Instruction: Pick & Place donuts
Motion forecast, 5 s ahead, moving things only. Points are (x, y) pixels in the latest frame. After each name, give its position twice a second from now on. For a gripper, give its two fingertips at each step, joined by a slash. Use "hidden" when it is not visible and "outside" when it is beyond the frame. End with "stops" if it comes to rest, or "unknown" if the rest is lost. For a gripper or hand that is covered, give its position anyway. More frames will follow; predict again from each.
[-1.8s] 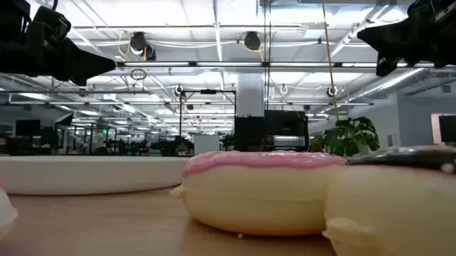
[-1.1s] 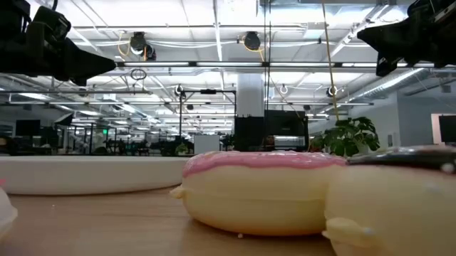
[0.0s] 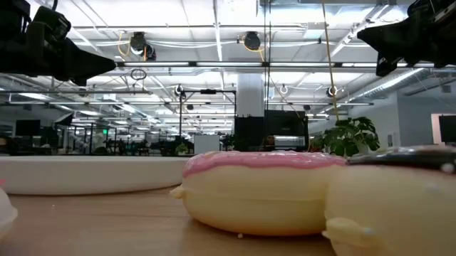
robot's left gripper: (118, 65)/(117, 63) (118, 65)/(117, 64) (118, 65)/(117, 63) (118, 65)/(117, 64) (118, 65)/(117, 64) (118, 65)/(117, 63) (118, 63)/(117, 61) (114, 57)/(112, 55) (120, 57)/(120, 57) (62, 11)/(61, 10) (1, 35)/outside
robot's right gripper: (363, 36)/(363, 36) (363, 36)/(363, 36) (363, 36)/(363, 36) (363, 36)/(363, 36) (363, 36)/(363, 36) (363, 36)/(363, 36) (363, 36)/(363, 36) (360, 39)/(360, 39) (357, 44)/(357, 44) (356, 53)/(356, 53) (358, 54)/(358, 54)

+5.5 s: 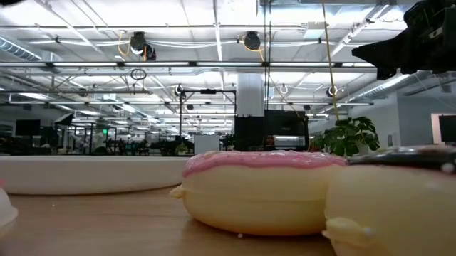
chocolate frosted donut: hidden hidden hidden hidden hidden hidden hidden (63, 63) (150, 99) (137, 140) (131, 159)
robot's left gripper: outside outside outside outside outside outside outside (69, 72)/(67, 72) (161, 103)/(160, 103) (134, 158)/(134, 158) (144, 160)/(143, 160)

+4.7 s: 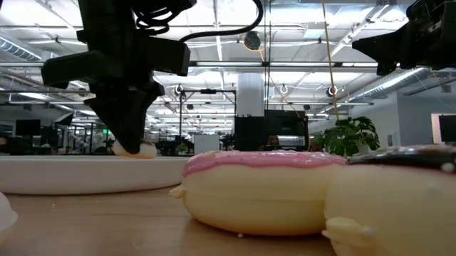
chocolate frosted donut: (135, 149) (129, 166) stops
robot's left gripper: (142, 156)/(140, 157) (133, 172)/(132, 173) (137, 165)/(128, 170) (146, 110)/(135, 104) outside outside outside outside outside outside outside

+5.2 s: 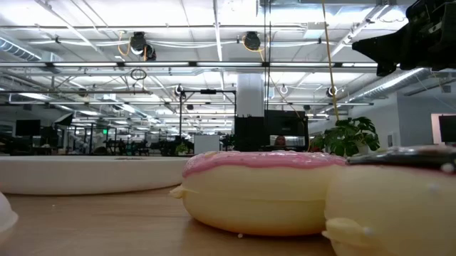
blue frosted donut: hidden hidden (19, 78) (44, 82) (54, 86) (77, 115) (88, 152) (83, 166) stops
robot's left gripper: outside outside (39, 92)/(34, 92) (55, 94)/(51, 94) (61, 93)/(59, 93) (89, 127)/(88, 127) (91, 167)/(90, 167) (94, 167)/(84, 172) (99, 150)/(82, 158) (23, 103)/outside (57, 11)/(56, 10)

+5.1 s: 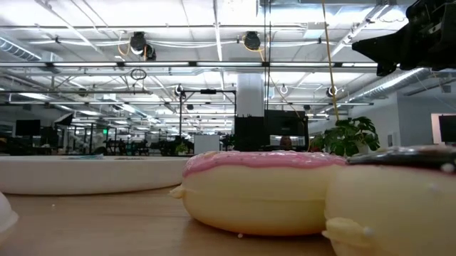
robot's left gripper: outside (27, 14)/(27, 13) (32, 10)/(29, 8) outside (81, 15)/(80, 15) (81, 14)/(77, 11) (90, 10)/(89, 10) outside outside outside outside

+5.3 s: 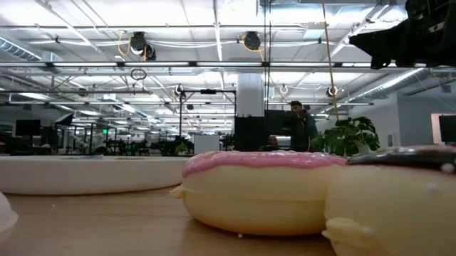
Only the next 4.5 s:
pale pink frosted donut: hidden hidden hidden hidden (6, 1) (77, 29) (167, 63) (170, 140) hidden (157, 166)
robot's left gripper: outside outside outside outside outside (79, 15)/(78, 12) (177, 68)/(176, 67) (177, 157)/(177, 157) (174, 171)/(172, 173) (173, 146)/(170, 151)
robot's right gripper: (355, 42)/(355, 42) (355, 42)/(355, 42) (355, 42)/(355, 42) (355, 42)/(355, 42) (355, 45)/(355, 45) (355, 48)/(355, 48) stops

